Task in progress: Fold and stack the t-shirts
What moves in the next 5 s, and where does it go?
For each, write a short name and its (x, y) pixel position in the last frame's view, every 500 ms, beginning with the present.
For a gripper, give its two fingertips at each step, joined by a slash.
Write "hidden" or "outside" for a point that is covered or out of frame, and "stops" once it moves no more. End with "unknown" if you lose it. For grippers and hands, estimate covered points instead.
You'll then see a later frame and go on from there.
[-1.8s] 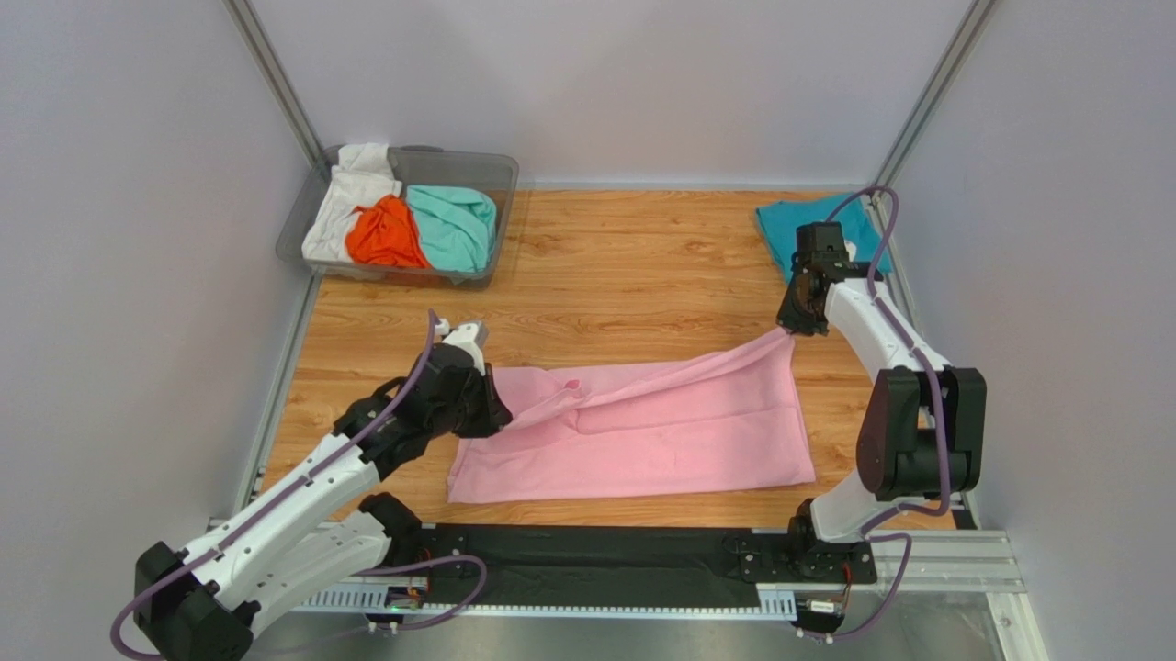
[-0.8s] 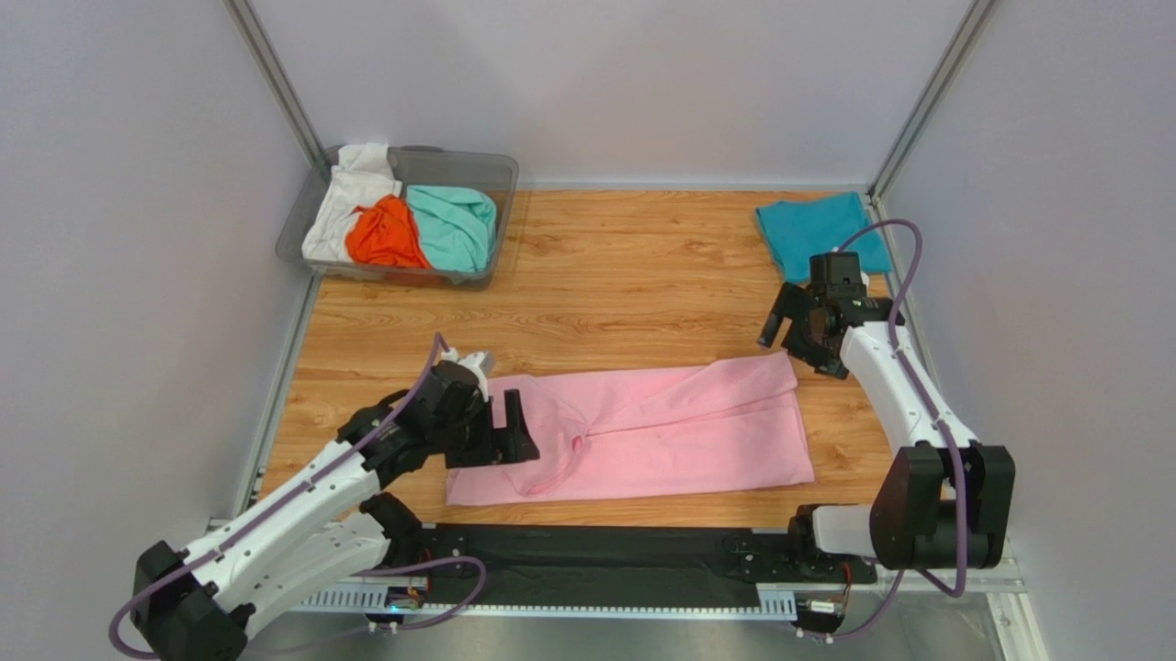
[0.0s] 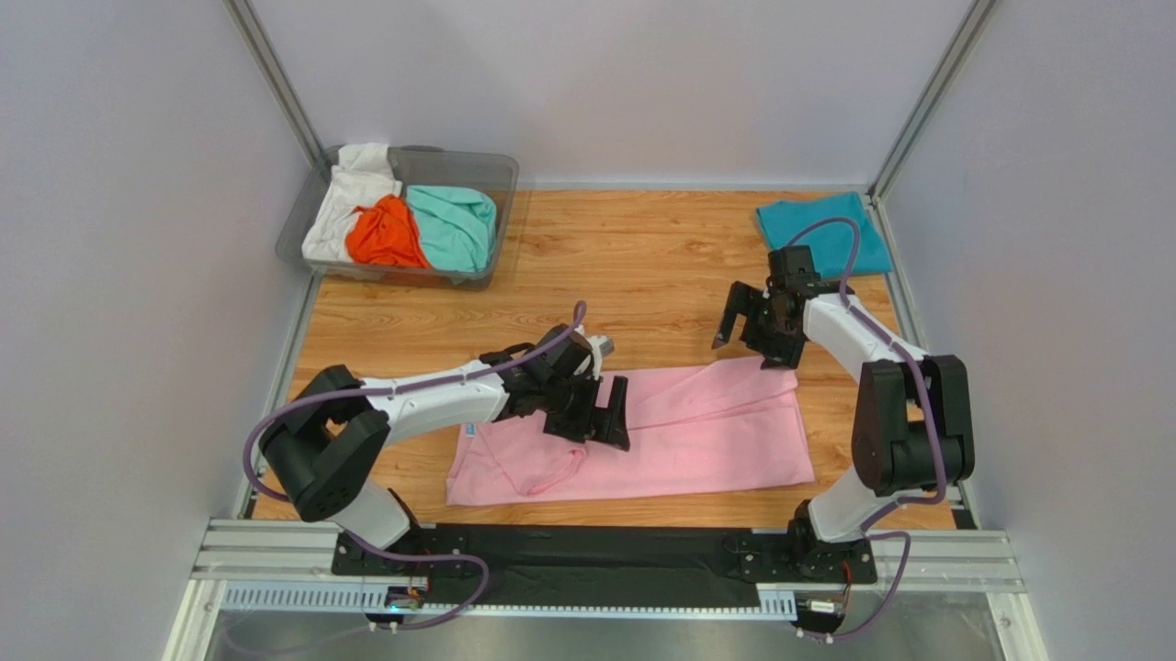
pink t-shirt: (636, 432) (637, 433) (638, 433) (641, 414) (641, 405) (645, 394) (648, 374) (649, 359) stops
robot's left gripper: (586, 439)/(628, 446) (587, 453)/(628, 461) (553, 427)/(599, 435) (529, 415)/(575, 408) (597, 311)/(639, 302) (639, 286)/(676, 270) (649, 258)/(677, 235) (645, 197)/(678, 181) (608, 289)/(648, 297) (555, 466)/(594, 469) (578, 485)/(593, 485)
robot's right gripper: (716, 346)/(762, 364) (730, 357)/(775, 378) (728, 344)/(774, 363) (714, 378)/(758, 396) (669, 454)/(714, 464) (618, 524)/(663, 511) (640, 466)/(689, 460) (661, 426)/(713, 430) (691, 407)/(744, 418) (696, 459)/(747, 473) (691, 486)/(734, 500)

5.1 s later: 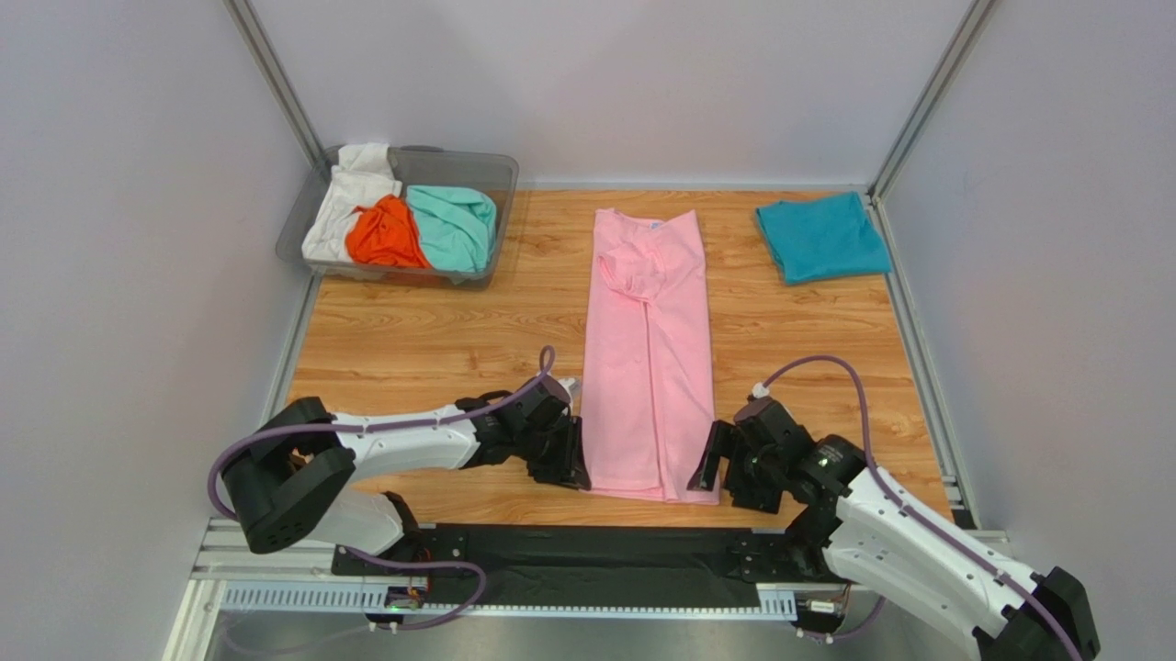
pink t-shirt: (649, 358) (649, 358) (649, 348) (649, 315) (652, 302) stops
robot's left gripper: (580, 485)/(591, 485) (584, 488)/(584, 488) (597, 465)/(597, 465) (606, 384)/(606, 384) (599, 324)/(599, 324) (601, 296)/(601, 296) (598, 290)/(598, 290) (597, 287)/(598, 287) (573, 283)/(613, 277) (596, 320)/(635, 316) (599, 358)/(636, 350)
robot's right gripper: (690, 487)/(732, 502) (701, 496)/(708, 499) (698, 461)/(698, 461) (692, 382)/(692, 382) (701, 314)/(701, 314) (697, 293)/(697, 293) (696, 287)/(696, 287) (697, 289)/(697, 289) (677, 267)/(715, 285) (662, 312)/(700, 327) (659, 348)/(696, 365)

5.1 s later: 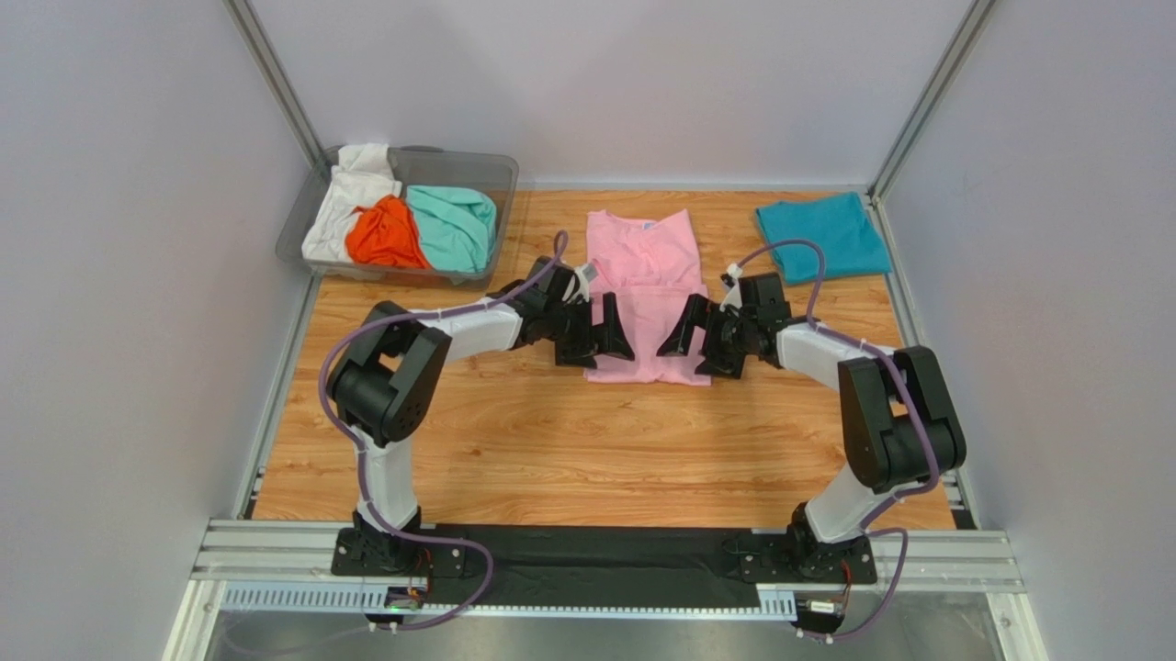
pink t-shirt: (645, 299) (630, 350) (630, 351) (629, 350) (627, 349) (627, 349) (627, 349) (627, 349) (630, 352) stops
robot's left gripper: (597, 366)/(633, 359) (556, 421)/(598, 418) (572, 375)/(616, 376) (571, 331)/(612, 327) (555, 311)/(600, 310) (528, 432)/(571, 431) (548, 443)/(566, 442) (563, 438)/(563, 438) (564, 436)/(564, 436) (547, 442)/(566, 441) (568, 432)/(568, 432)
robot's right gripper: (659, 353)/(695, 370) (668, 415)/(707, 428) (673, 387)/(712, 395) (681, 388)/(722, 397) (689, 386)/(732, 395) (682, 419)/(723, 432) (679, 434)/(705, 444) (688, 437)/(689, 438) stops

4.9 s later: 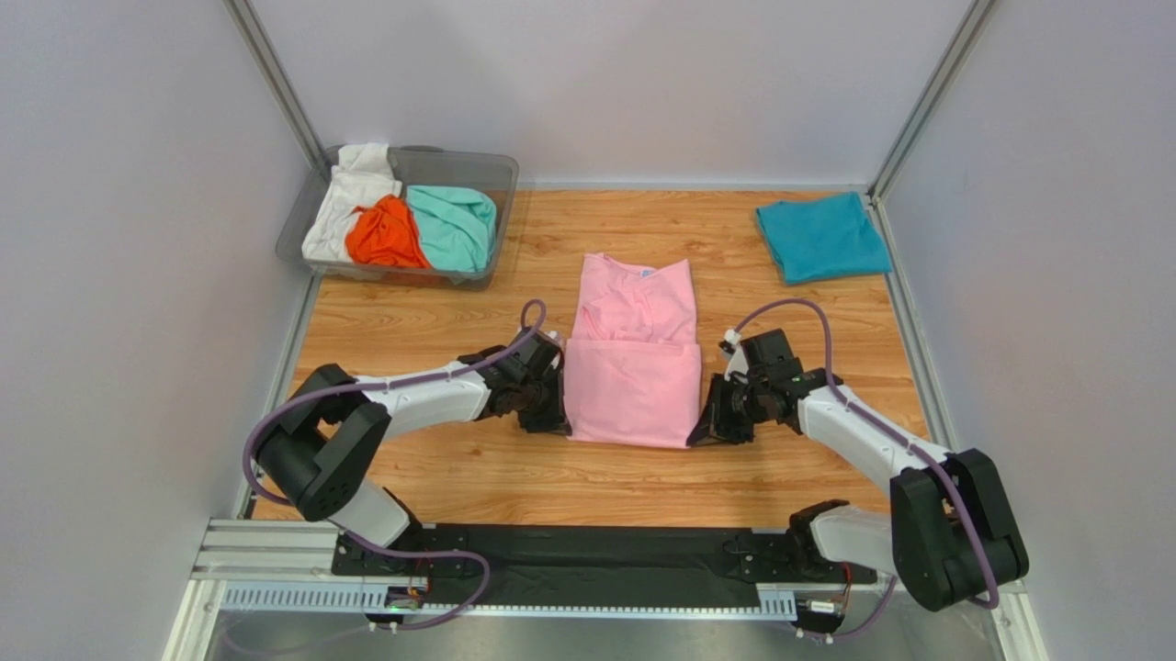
pink t-shirt: (634, 354) (621, 373) (616, 402) (608, 399) (608, 388) (616, 373) stops
robot's left gripper: (569, 431)/(569, 431) (556, 427)/(556, 427) (535, 419)/(535, 419) (531, 391)/(531, 391) (546, 340)/(546, 340) (574, 318)/(574, 318) (554, 324)/(592, 316) (577, 322)/(621, 315) (582, 333)/(623, 323) (573, 340)/(615, 329) (566, 343)/(610, 337)
robot's right gripper: (688, 442)/(688, 442) (687, 453)/(687, 453) (677, 461)/(677, 461) (674, 432)/(674, 432) (678, 383)/(678, 383) (692, 350)/(692, 350) (674, 325)/(706, 344) (647, 330)/(685, 344) (637, 326)/(674, 343) (638, 326)/(676, 340) (625, 350)/(662, 352)

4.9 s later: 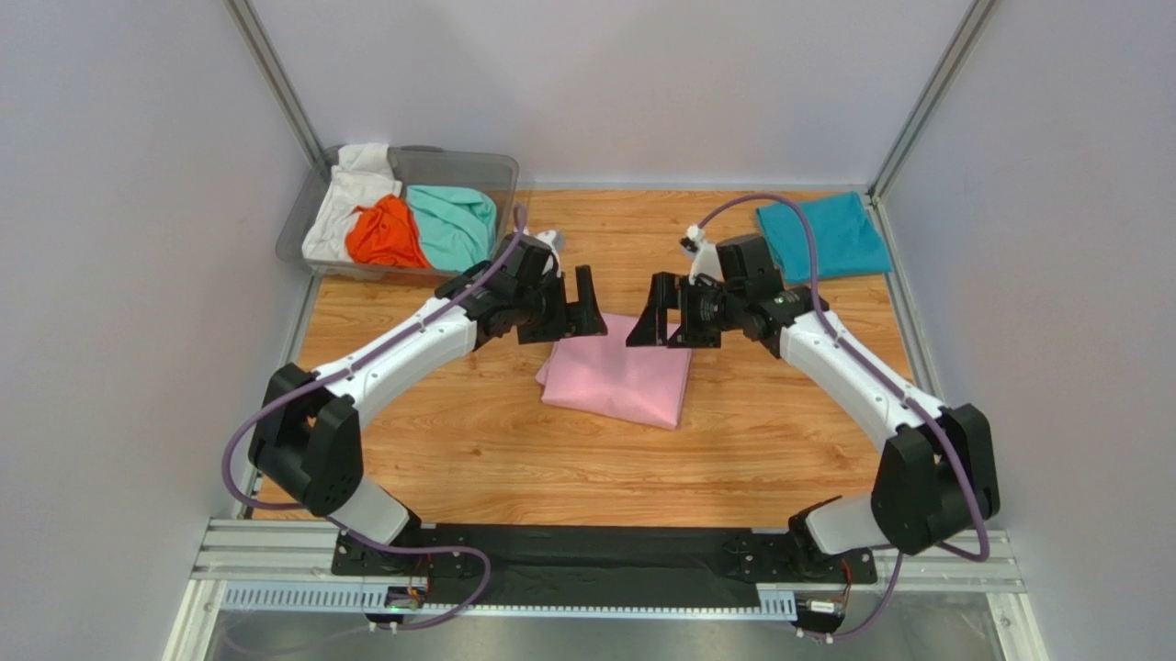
pink t-shirt: (617, 371) (613, 371) (612, 371) (610, 371) (610, 371) (610, 371) (619, 369) (621, 370) (608, 374) (597, 376) (594, 376)
robot's left gripper: (561, 337)/(605, 331) (562, 399)/(604, 392) (547, 405)/(590, 398) (476, 383)/(526, 374) (485, 388)/(532, 376) (531, 378)/(567, 369) (567, 378)/(567, 378) (583, 377)/(583, 377) (555, 383)/(565, 379) (522, 376)/(557, 369) (546, 371)/(581, 366)
robot's right gripper: (629, 340)/(667, 343) (629, 411)/(666, 415) (641, 406)/(680, 406) (698, 345)/(747, 351) (669, 369)/(717, 378) (645, 377)/(690, 386) (643, 374)/(685, 383) (643, 374)/(685, 384) (645, 375)/(684, 384) (638, 375)/(677, 381) (634, 376)/(673, 382)

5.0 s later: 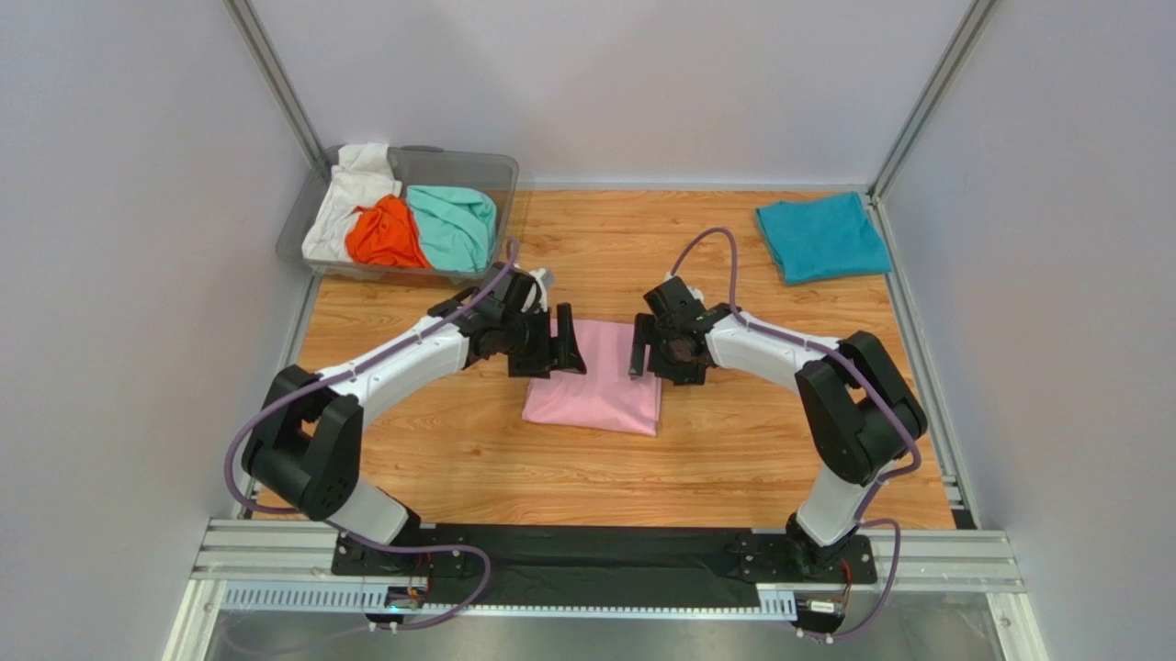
pink t-shirt: (594, 376) (592, 375) (590, 375) (593, 370) (635, 343) (727, 278) (763, 253) (792, 233) (808, 217) (817, 225) (821, 224)
robot's left gripper: (550, 374)/(584, 369) (538, 379)/(573, 374) (540, 381)/(574, 375) (520, 361)/(565, 354) (466, 358)/(516, 348) (430, 375)/(482, 360) (417, 378)/(470, 362) stops
robot's right gripper: (634, 376)/(673, 382) (633, 375)/(671, 381) (625, 376)/(655, 381) (640, 369)/(642, 369) (678, 330)/(680, 330) (763, 245)/(765, 244) (800, 217)/(802, 216) (817, 186)/(819, 186) (840, 169)/(842, 168) (855, 193)/(856, 192) (847, 208)/(895, 196)

